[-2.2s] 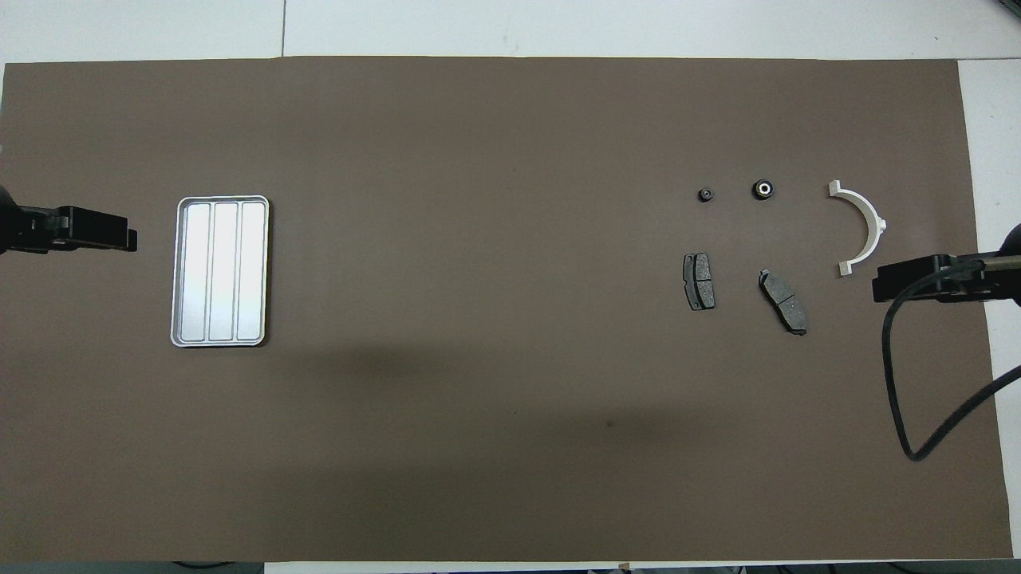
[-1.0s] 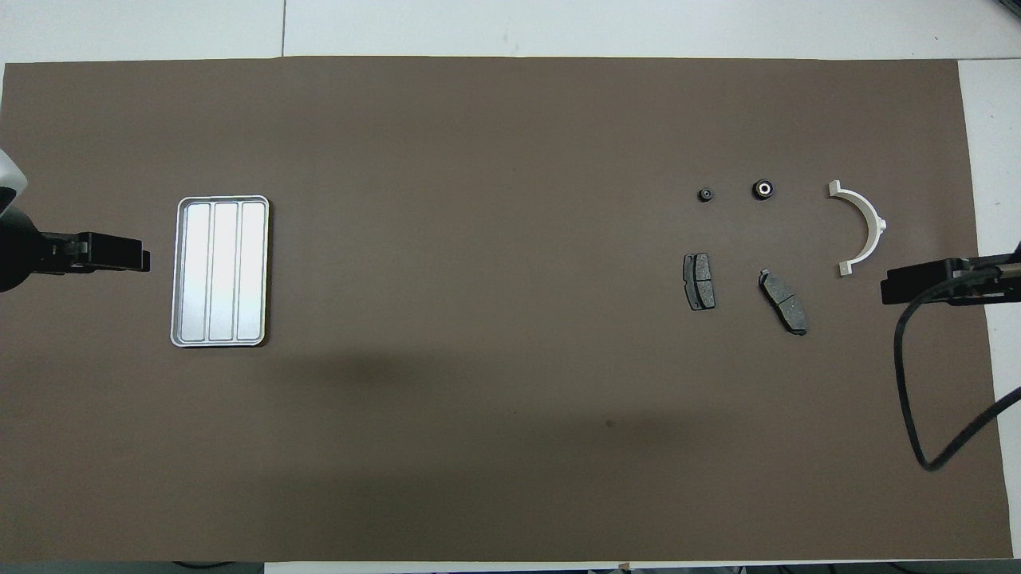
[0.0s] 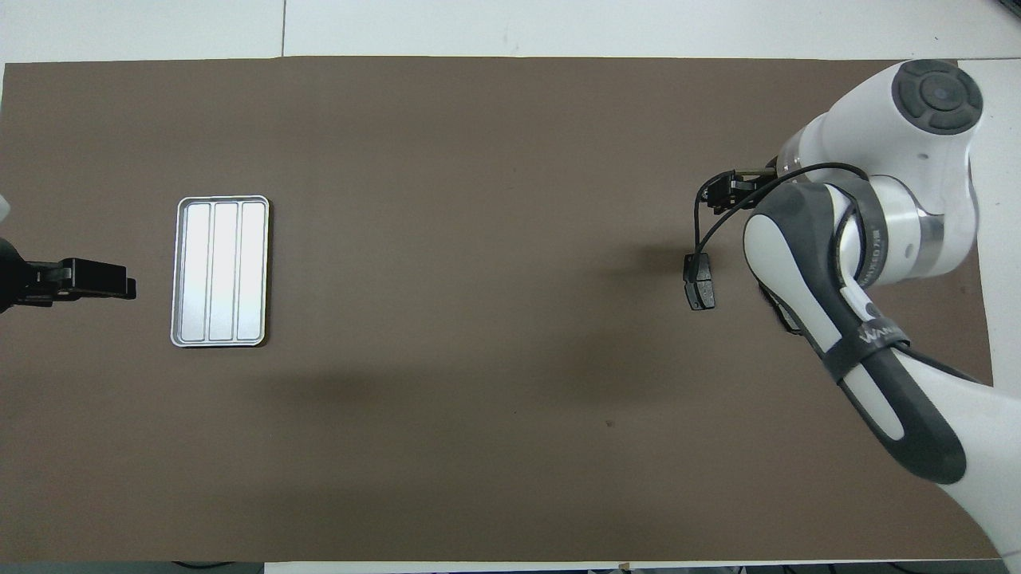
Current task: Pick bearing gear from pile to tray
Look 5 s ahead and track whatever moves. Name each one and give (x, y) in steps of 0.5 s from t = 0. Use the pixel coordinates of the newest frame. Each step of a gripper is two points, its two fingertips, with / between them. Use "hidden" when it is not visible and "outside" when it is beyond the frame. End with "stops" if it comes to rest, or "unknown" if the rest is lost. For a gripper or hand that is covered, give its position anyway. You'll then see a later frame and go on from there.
robot's left gripper: (125, 287)/(45, 295) (125, 290)/(45, 298) (127, 291)/(47, 300) (129, 291)/(49, 299) (139, 290)/(59, 299) (140, 291)/(59, 300) (135, 291)/(55, 300) (142, 291)/(63, 300) stops
robot's right gripper: (784, 212)/(722, 208) (753, 202)/(698, 196) (736, 199)/(686, 192) (733, 199)/(684, 192) (719, 196)/(693, 192) (714, 195)/(701, 193) (690, 207)/(673, 204) (512, 262)/(497, 253) (456, 274)/(443, 265) (463, 274)/(452, 266) (492, 278)/(465, 259)

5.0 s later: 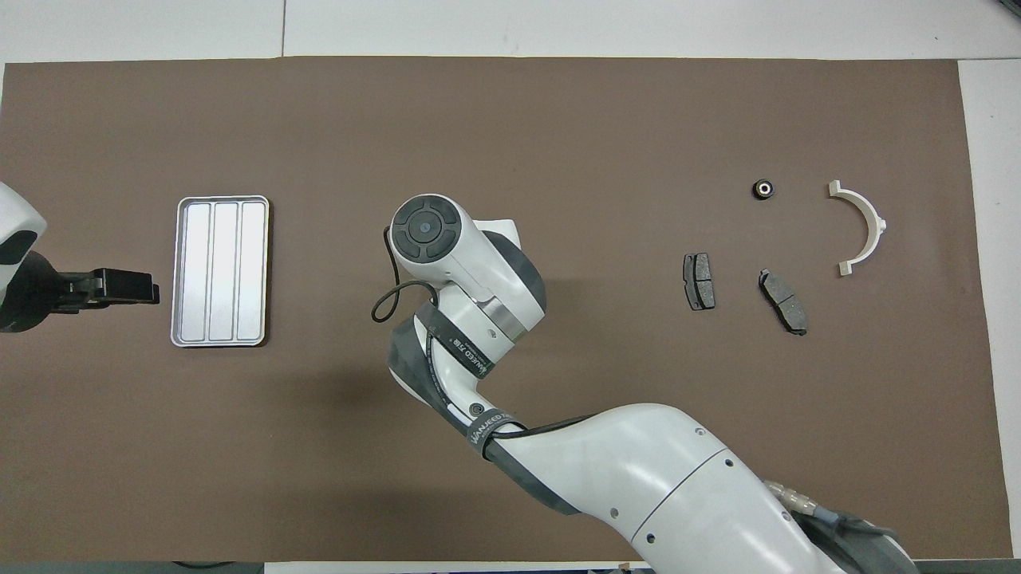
robot's left gripper: (148, 290)/(71, 301) (223, 276)/(146, 288) (354, 250)/(290, 262) (453, 245)/(395, 263) (499, 247)/(444, 268) (479, 252)/(427, 273) (483, 261)/(431, 282) (489, 271)/(438, 290) (481, 274)/(440, 290) (464, 277)/(451, 282) (369, 207)/(353, 211)
robot's right gripper: (488, 279)/(463, 261) (627, 200)/(567, 176) (791, 168)/(727, 159) (809, 201)/(751, 191) (802, 206)/(748, 196) (796, 204)/(749, 196) (781, 201)/(756, 197) (777, 201)/(758, 197) (777, 198)/(760, 195) (789, 195)/(751, 188) (785, 186)/(757, 182)

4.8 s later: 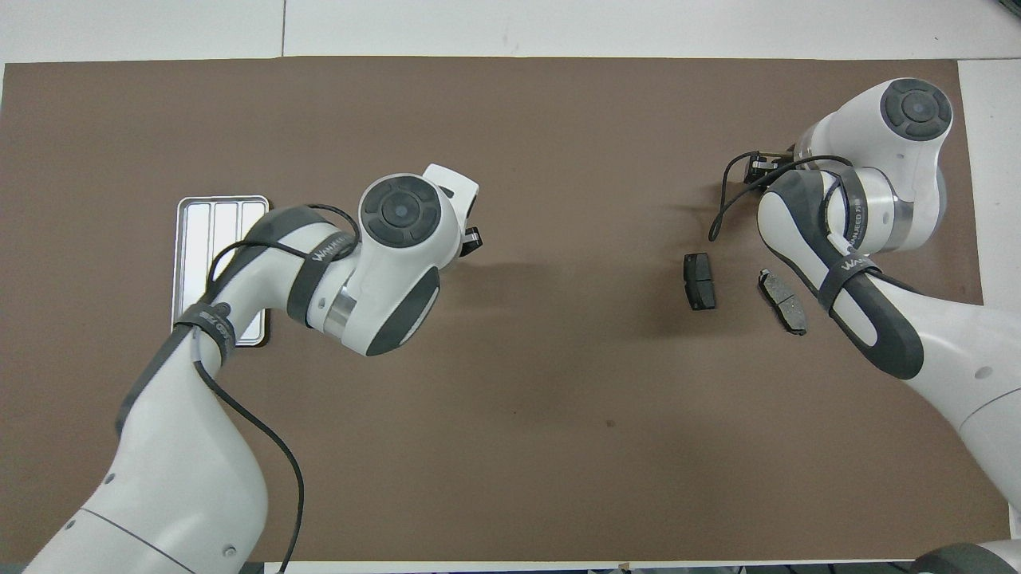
small black bearing gear: hidden (126, 210) (123, 225) (155, 262) (190, 285) (216, 289) (227, 290) (227, 289) (227, 289) hidden hidden
robot's left gripper: (443, 254)/(430, 259) (229, 192)/(211, 195) (89, 221)/(71, 221) (168, 270)/(151, 272) (189, 283)/(173, 285) (217, 286)/(202, 289) (229, 287)/(215, 290) (232, 287)/(214, 291) (234, 262)/(185, 271) (316, 221)/(250, 238) (421, 230)/(363, 252)
robot's right gripper: (788, 189)/(754, 184) (779, 185)/(760, 182) (786, 185)/(763, 184) (666, 218)/(645, 209) (521, 266)/(506, 251) (496, 265)/(481, 250) (496, 268)/(483, 253) (518, 278)/(485, 242) (620, 211)/(573, 172) (723, 186)/(669, 155) (752, 180)/(697, 151)

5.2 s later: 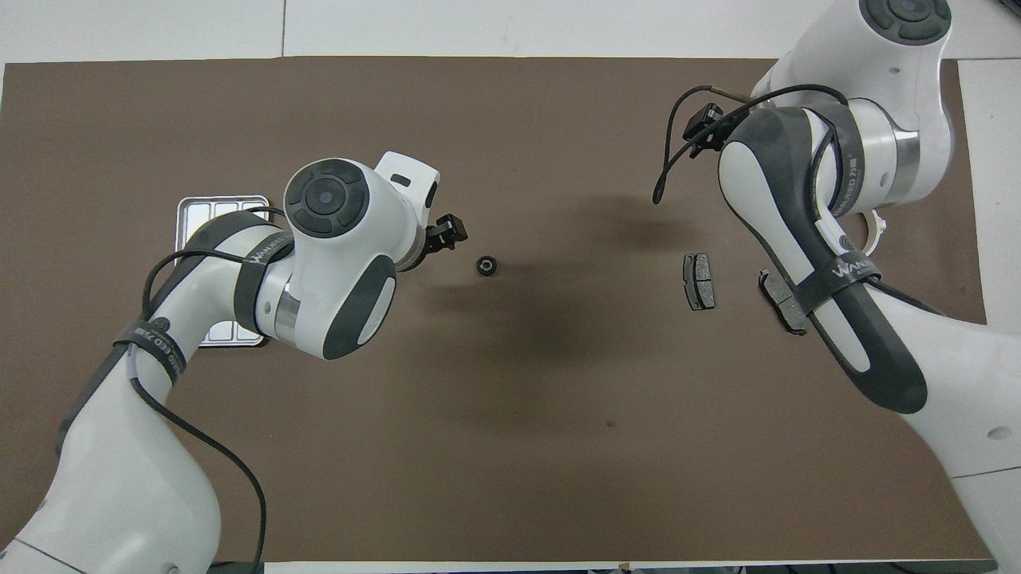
larger black bearing gear with silver centre: (487, 266) (487, 266) hidden (487, 266) hidden hidden hidden hidden hidden (284, 174) (131, 178)
robot's left gripper: (445, 240)/(390, 263) (480, 253)/(428, 275) (507, 254)/(455, 276) (497, 245)/(444, 264) (508, 243)/(457, 261) (505, 244)/(460, 260) (504, 249)/(457, 266) (495, 254)/(467, 264) (479, 249)/(458, 257) (332, 168)/(306, 178) (135, 164)/(105, 169)
robot's right gripper: (754, 178)/(697, 152) (799, 176)/(734, 167) (898, 197)/(820, 195) (978, 245)/(884, 246) (979, 295)/(885, 295) (976, 297)/(883, 298) (970, 297)/(878, 298) (943, 290)/(856, 291) (955, 285)/(866, 286) stops

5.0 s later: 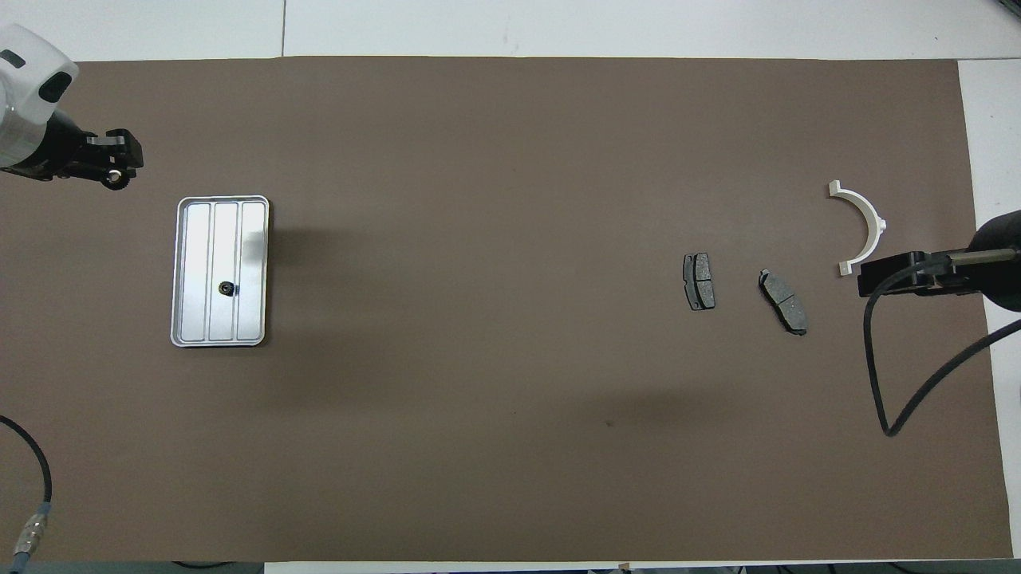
larger black bearing gear with silver centre: (115, 179) (150, 227) (181, 259) (204, 261) (213, 256) (221, 253) stops
robot's left gripper: (128, 167)/(98, 171) (158, 214)/(130, 217) (193, 253)/(168, 257) (212, 249)/(188, 253) (221, 244)/(198, 249) (229, 241)/(206, 246) (235, 240)/(212, 244) (241, 238)/(203, 246) (212, 214)/(161, 225) (107, 125)/(28, 144) (75, 246)/outside

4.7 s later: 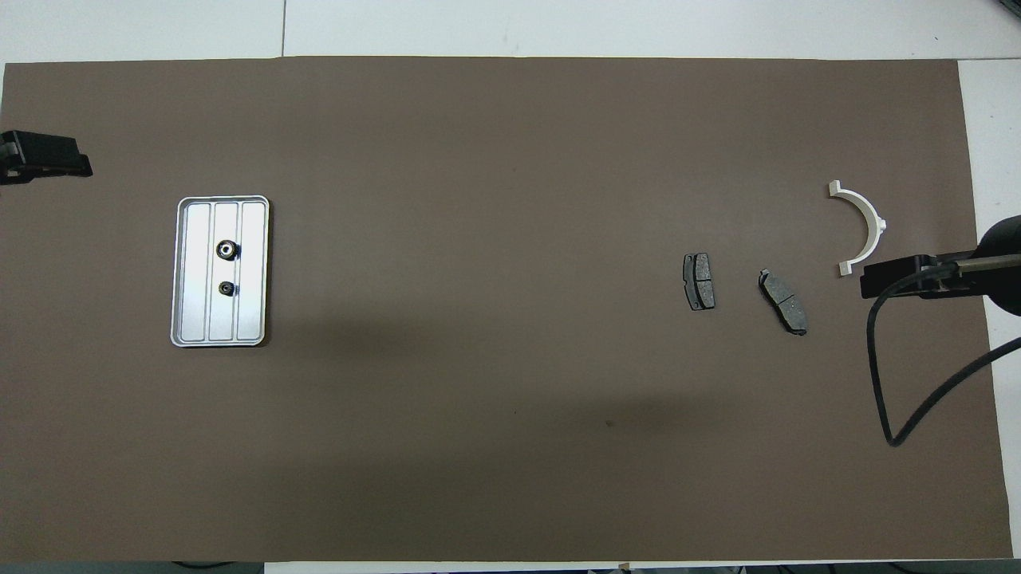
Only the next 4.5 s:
robot's left gripper: (78, 160)/outside (96, 285)/(7, 303) (99, 270)/(12, 283) (89, 268)/(2, 280) (94, 264)/(7, 275) (96, 271)/(9, 282) (99, 272)/(12, 282) (108, 269)/(25, 280) (116, 269)/(32, 279) (120, 269)/(36, 279)
robot's right gripper: (960, 285)/(869, 286) (963, 285)/(871, 286) (966, 285)/(874, 286) (979, 286)/(886, 286) stops

